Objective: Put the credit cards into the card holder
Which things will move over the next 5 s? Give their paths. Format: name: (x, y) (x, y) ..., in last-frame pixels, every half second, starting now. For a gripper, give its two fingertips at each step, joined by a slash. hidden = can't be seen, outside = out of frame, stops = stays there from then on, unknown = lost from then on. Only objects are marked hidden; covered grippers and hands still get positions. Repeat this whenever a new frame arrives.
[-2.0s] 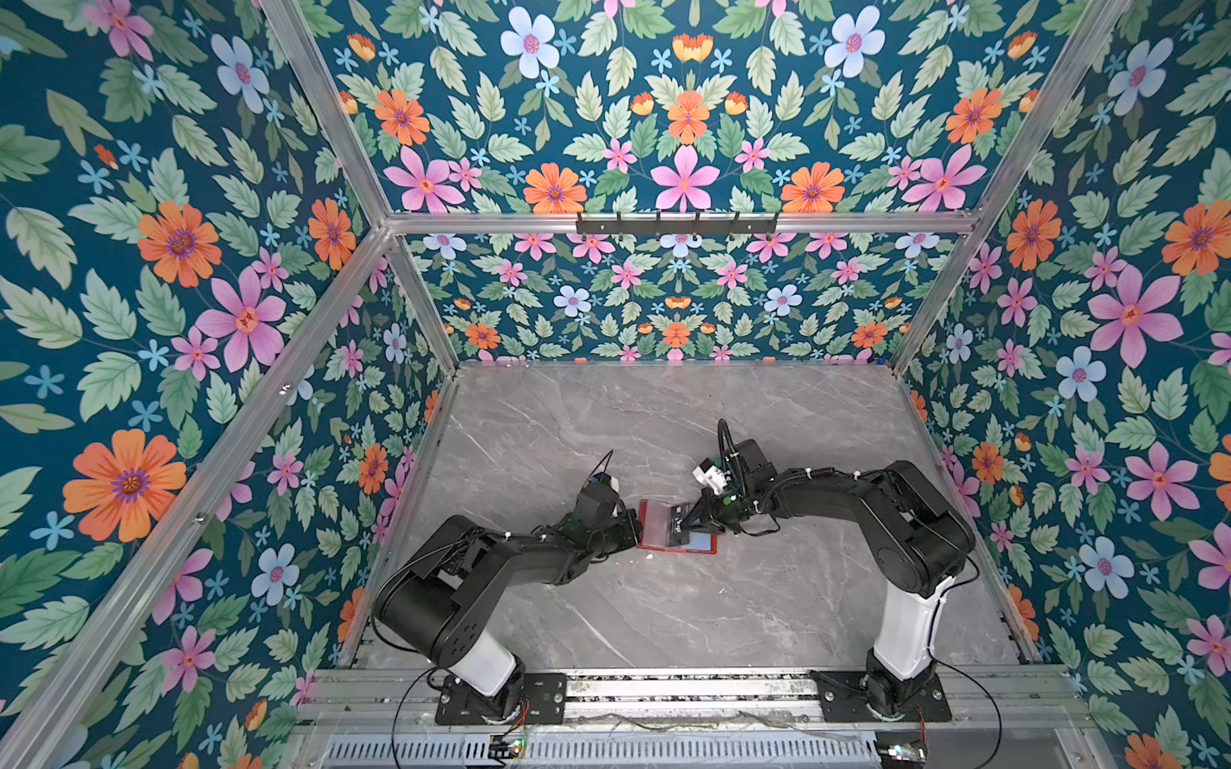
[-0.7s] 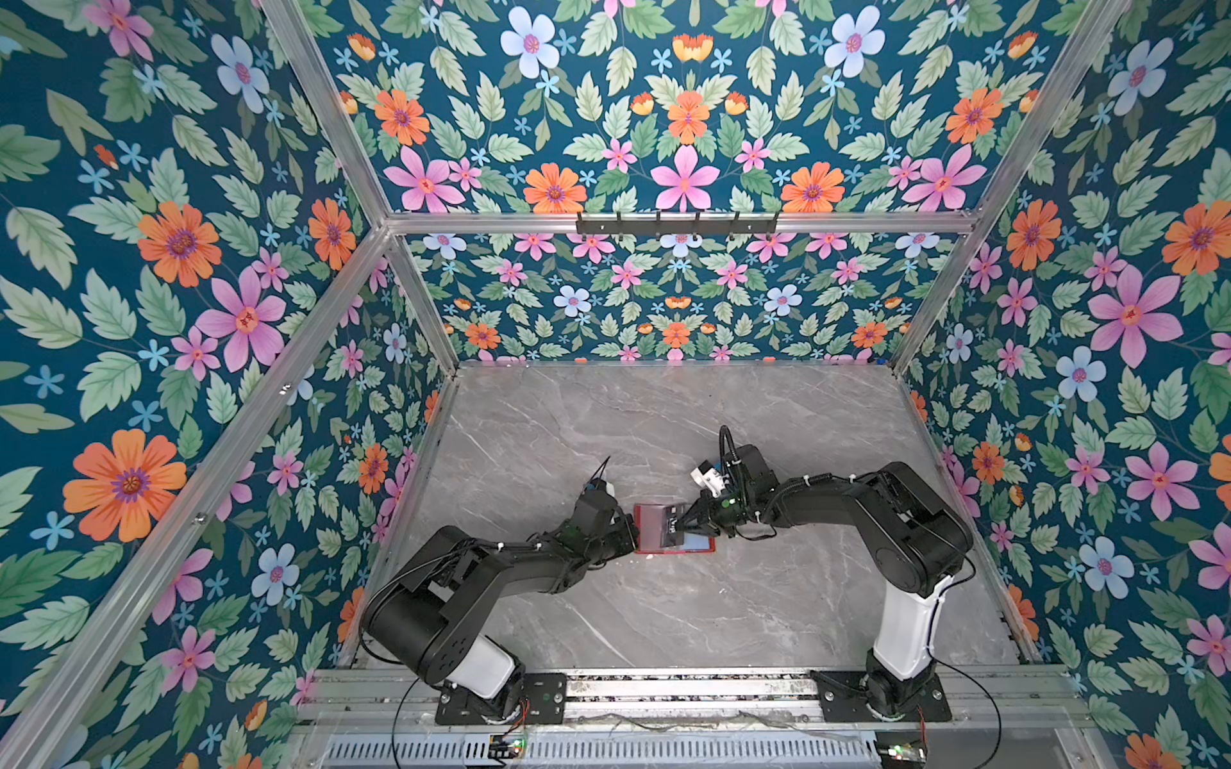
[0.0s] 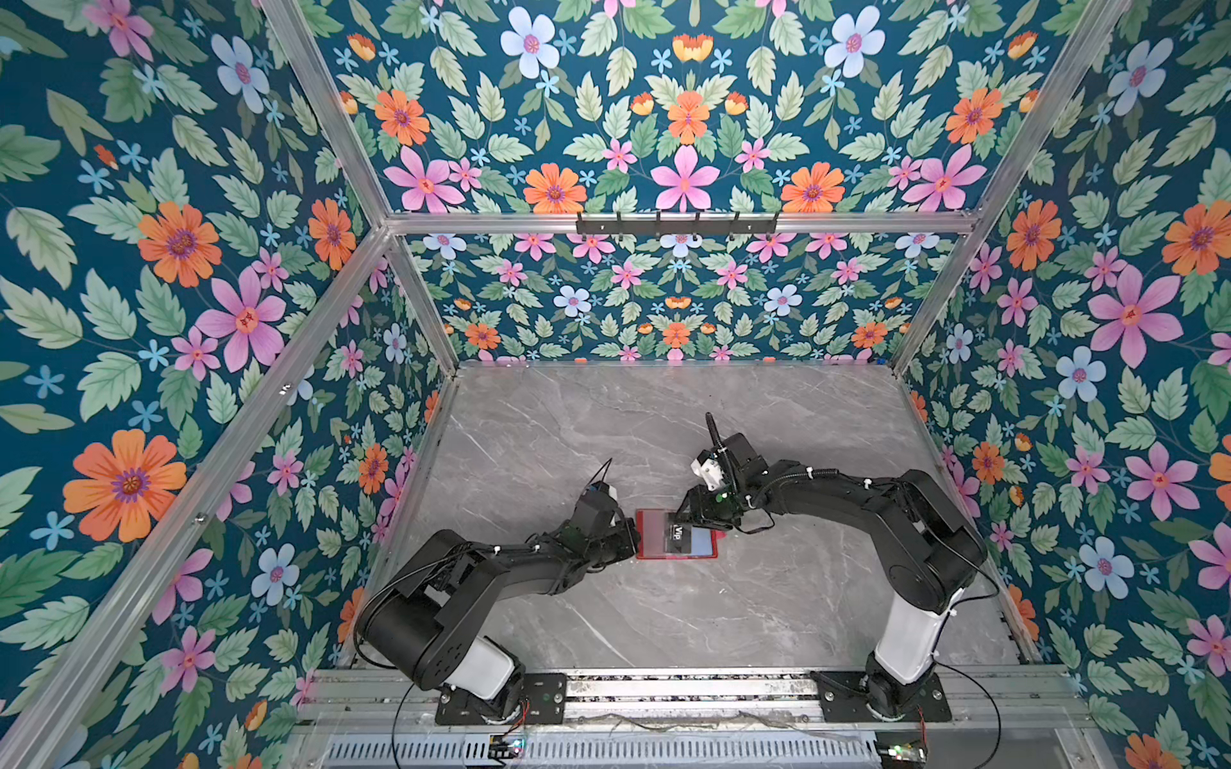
robot's right gripper: (675, 519)/(692, 522) (693, 525)/(699, 525) (692, 531)/(696, 531) (686, 532)/(693, 532) (678, 535)/(692, 533) (676, 536)/(693, 534) (683, 531)/(691, 530) (680, 538)/(680, 538) (672, 541)/(678, 540) (676, 537)/(683, 537) (693, 544)/(698, 544)

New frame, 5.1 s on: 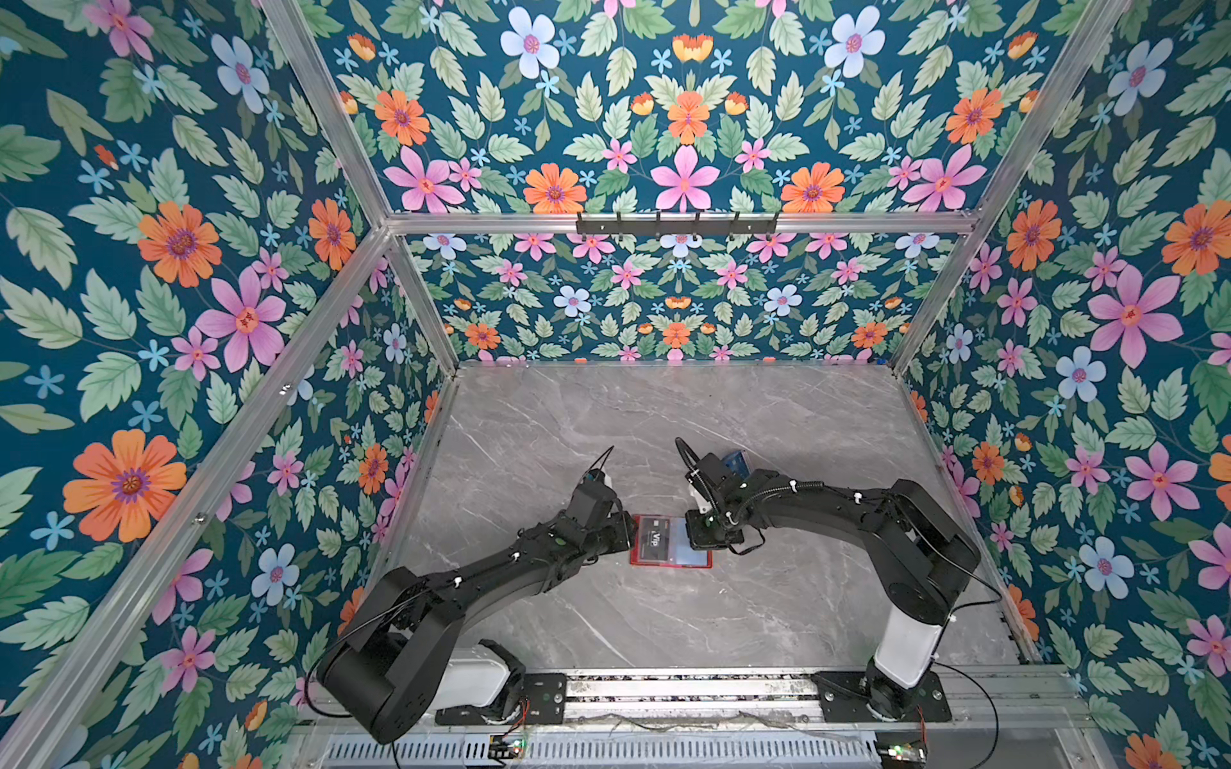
robot's left gripper: (619, 530)/(636, 526) (655, 529)/(664, 529) (674, 535)/(681, 535) (675, 538)/(683, 538) (682, 538)/(682, 538) (678, 537)/(678, 537) (679, 537)/(679, 537) (676, 537)/(676, 537) (676, 536)/(676, 536) (667, 530)/(677, 530) (639, 524)/(648, 524)
robot's right gripper: (692, 544)/(697, 544) (690, 544)/(694, 544) (690, 544)/(694, 544) (690, 544)/(694, 544) (692, 543)/(697, 543) (705, 540)/(709, 540) (700, 541)/(705, 541) (703, 540)/(705, 540) (701, 541)/(701, 541) (679, 537)/(692, 538) (664, 536)/(674, 536)

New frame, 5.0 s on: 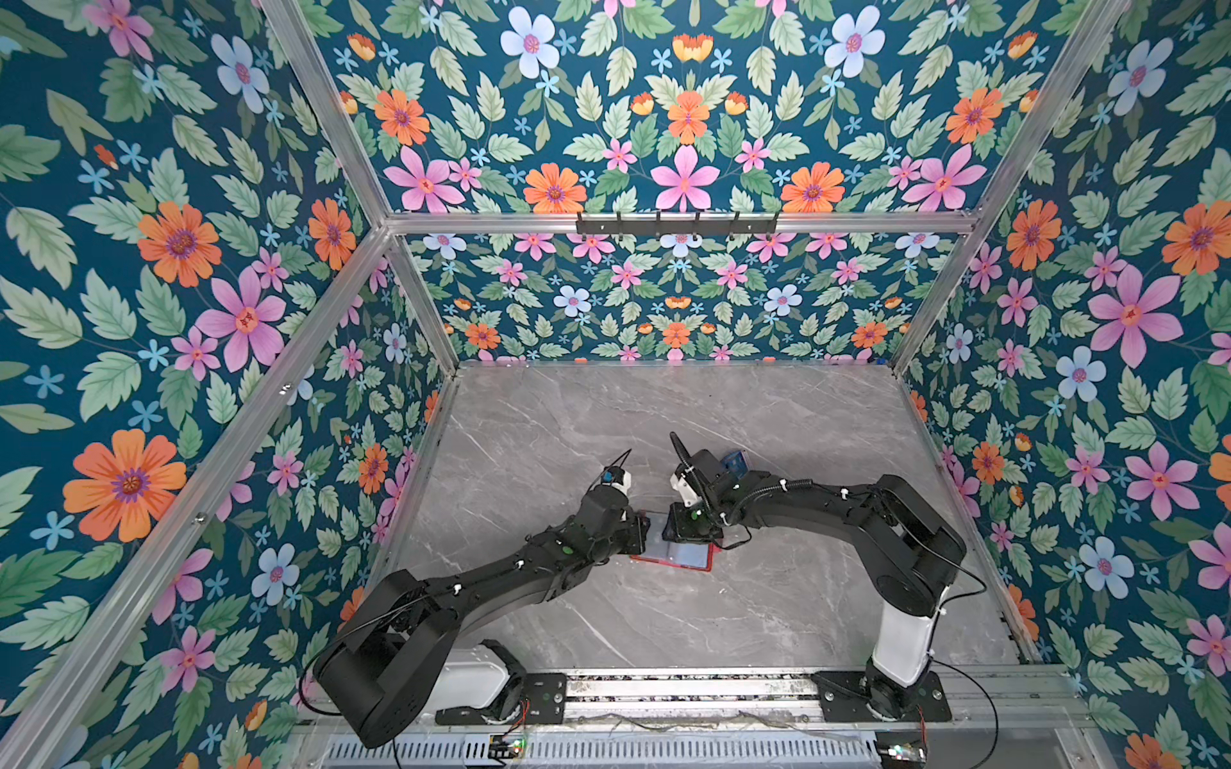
robot's left gripper: (639, 523)/(649, 523) (645, 543)/(652, 543) (655, 516)/(665, 516) (691, 484)/(706, 484) (717, 470)/(733, 470) (722, 474)/(731, 473) stops
robot's right gripper: (664, 536)/(675, 536) (666, 536)/(672, 536) (681, 522)/(694, 521) (738, 489)/(753, 491) (749, 471)/(768, 474) (745, 466)/(759, 468) (743, 468)/(756, 469) (744, 471)/(757, 472) (747, 471)/(759, 471) (752, 469)/(761, 468) (758, 467)/(760, 467)

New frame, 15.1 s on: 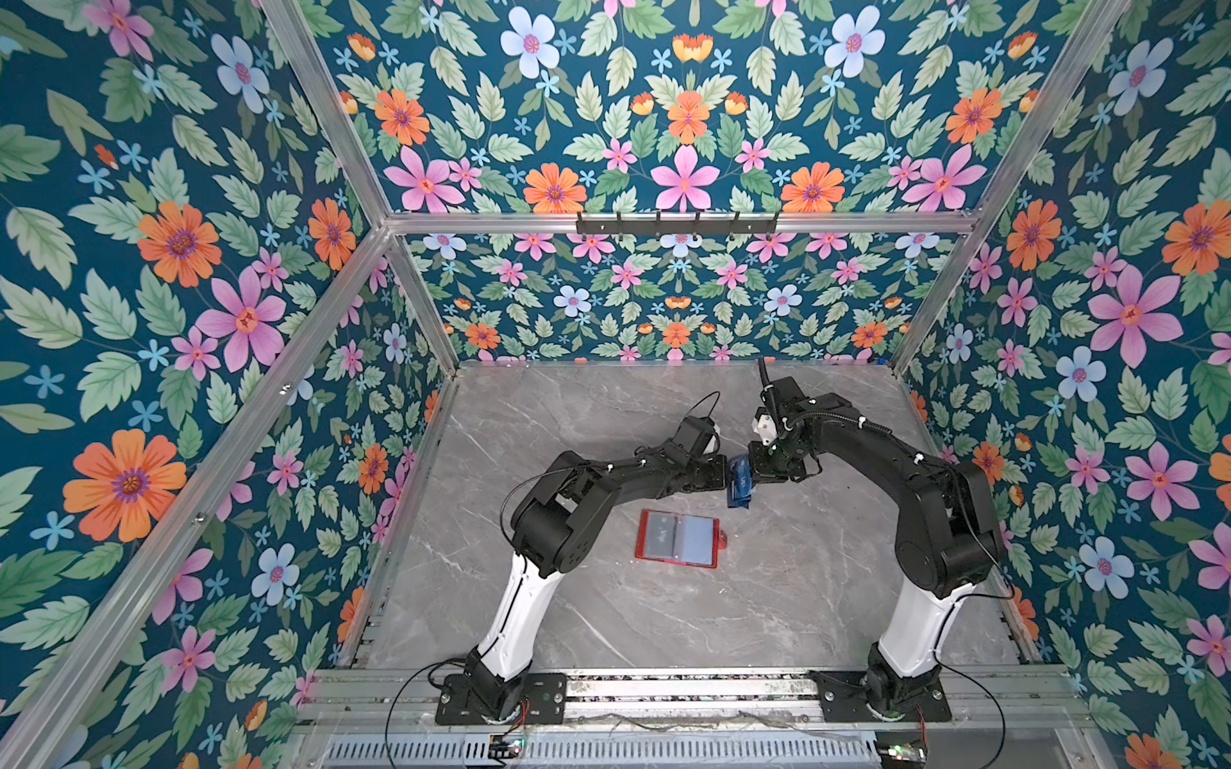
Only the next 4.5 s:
black credit card: (742, 475) (752, 464) (761, 457) (752, 473) (732, 505) (713, 532) (701, 537) stops
robot's left gripper: (726, 477)/(731, 477) (726, 477)/(731, 477) (723, 479)/(731, 478) (713, 468)/(731, 467) (638, 512)/(658, 513) (635, 533)/(648, 532) (640, 541)/(646, 541) stops
robot's right gripper: (755, 480)/(755, 480) (760, 470)/(760, 470) (772, 462)/(772, 462) (774, 480)/(774, 480) (749, 529)/(749, 529) (728, 541)/(728, 542) (716, 545)/(716, 545) stops

